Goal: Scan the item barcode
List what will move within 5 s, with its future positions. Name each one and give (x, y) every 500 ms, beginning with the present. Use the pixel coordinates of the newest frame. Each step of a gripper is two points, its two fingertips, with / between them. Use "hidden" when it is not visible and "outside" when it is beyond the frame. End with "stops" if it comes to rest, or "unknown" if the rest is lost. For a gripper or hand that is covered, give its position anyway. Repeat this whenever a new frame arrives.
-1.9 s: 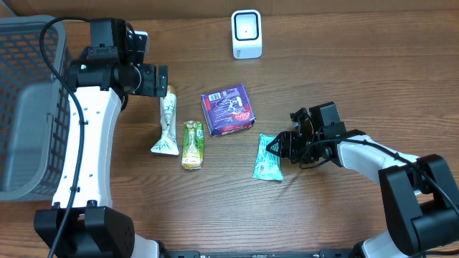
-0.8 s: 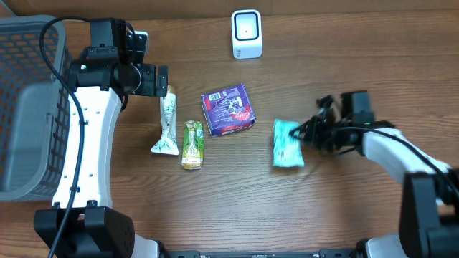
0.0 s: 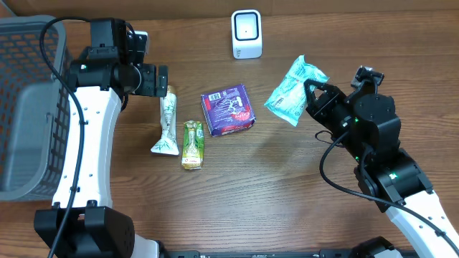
teal wipes packet: (296, 90) (293, 107) (291, 121) (292, 120) (292, 119) (291, 121) (288, 121) (284, 87) (293, 75) (274, 31) (265, 13)
right gripper: (306, 83)/(308, 94) (293, 105)/(301, 113) (284, 118)/(296, 126) (293, 98)/(302, 111) (295, 99)/(304, 107) (299, 114)/(304, 117) (299, 115)/(304, 117) (301, 83)/(305, 87) (313, 73)/(316, 78) (282, 33)/(286, 37) (270, 14)/(272, 20)

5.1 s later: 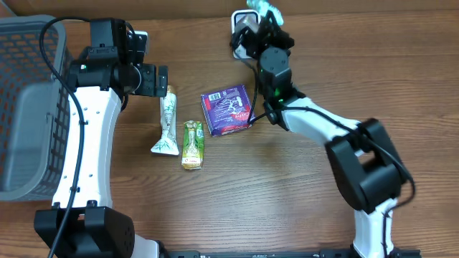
teal wipes packet: (265, 11) (251, 21) (250, 27) (249, 22) (252, 79) (330, 102) (361, 118) (364, 121) stops
purple Carefree pack: (228, 110) (228, 110) (228, 110) (228, 110) (228, 110) (228, 110) (228, 110) (228, 110) (227, 110) (247, 82) (275, 49)
right gripper: (269, 12)/(271, 18) (254, 19)/(257, 24) (250, 23)/(253, 27) (249, 19)/(253, 24) (257, 75)/(260, 81) (344, 101)/(348, 105) (371, 91)/(389, 111) (262, 99)/(277, 110) (237, 113)/(244, 117) (259, 92)/(263, 96) (286, 64)/(289, 70)

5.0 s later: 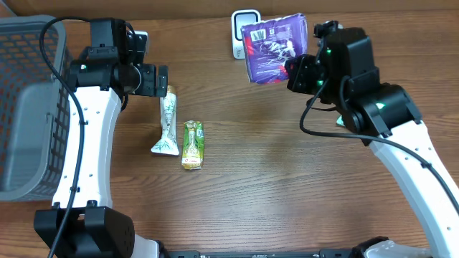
purple Carefree pack: (275, 49) (278, 44) hidden (253, 10) (254, 7) (254, 5) (254, 5) (252, 16) (331, 58) (368, 92) (375, 109)
right gripper: (286, 64)/(289, 70) (288, 48)/(291, 53) (282, 4)/(287, 6) (263, 15)/(266, 19) (263, 12)/(267, 16) (264, 8)/(267, 13) (264, 9)/(267, 14) (263, 25)/(267, 29) (338, 64)/(343, 69) (376, 95)/(381, 103) (370, 91)/(386, 109)

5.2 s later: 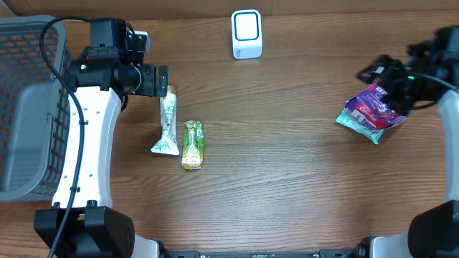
green and yellow packet: (193, 145) (193, 145) (193, 145) (191, 145) (189, 142) (189, 143) (208, 143) (256, 131) (268, 128) stops
right gripper: (359, 75)/(384, 100) (235, 110)/(247, 121) (190, 149)/(203, 148) (190, 161)/(198, 153) (184, 153)/(199, 152) (187, 147)/(197, 150) (204, 142)/(213, 146) (249, 137)/(259, 135) (241, 148)/(252, 149) (254, 131)/(270, 132) (255, 136)/(272, 109)

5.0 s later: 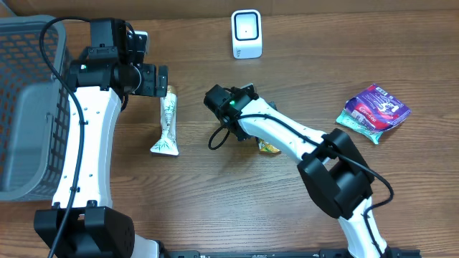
green and yellow packet: (267, 130) (268, 131) (272, 133) (250, 135) (241, 136) (240, 136) (241, 136) (253, 133) (263, 131) stops
right gripper: (255, 136)/(273, 108) (257, 136)/(272, 113) (260, 135)/(273, 125) (245, 129)/(257, 125) (241, 132)/(254, 130) (244, 138)/(254, 137) (247, 141)/(255, 140) (254, 142)/(262, 142) (258, 142)/(268, 144) (257, 132)/(269, 134) (255, 120)/(271, 124)

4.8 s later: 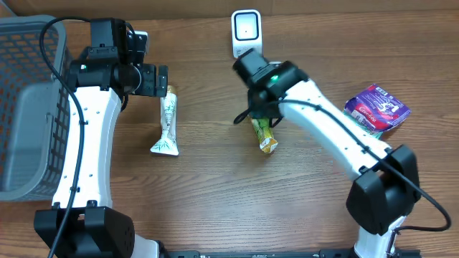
green and yellow packet: (263, 131) (263, 131) (262, 132) (260, 133) (261, 136) (259, 140) (254, 142) (254, 142) (252, 143) (252, 143) (249, 144)
right gripper: (255, 116)/(270, 119) (255, 126)/(273, 130) (255, 129)/(270, 133) (254, 130)/(268, 135) (249, 133)/(267, 137) (251, 131)/(268, 136) (258, 138)/(271, 147) (250, 150)/(265, 161) (254, 154)/(264, 167) stops

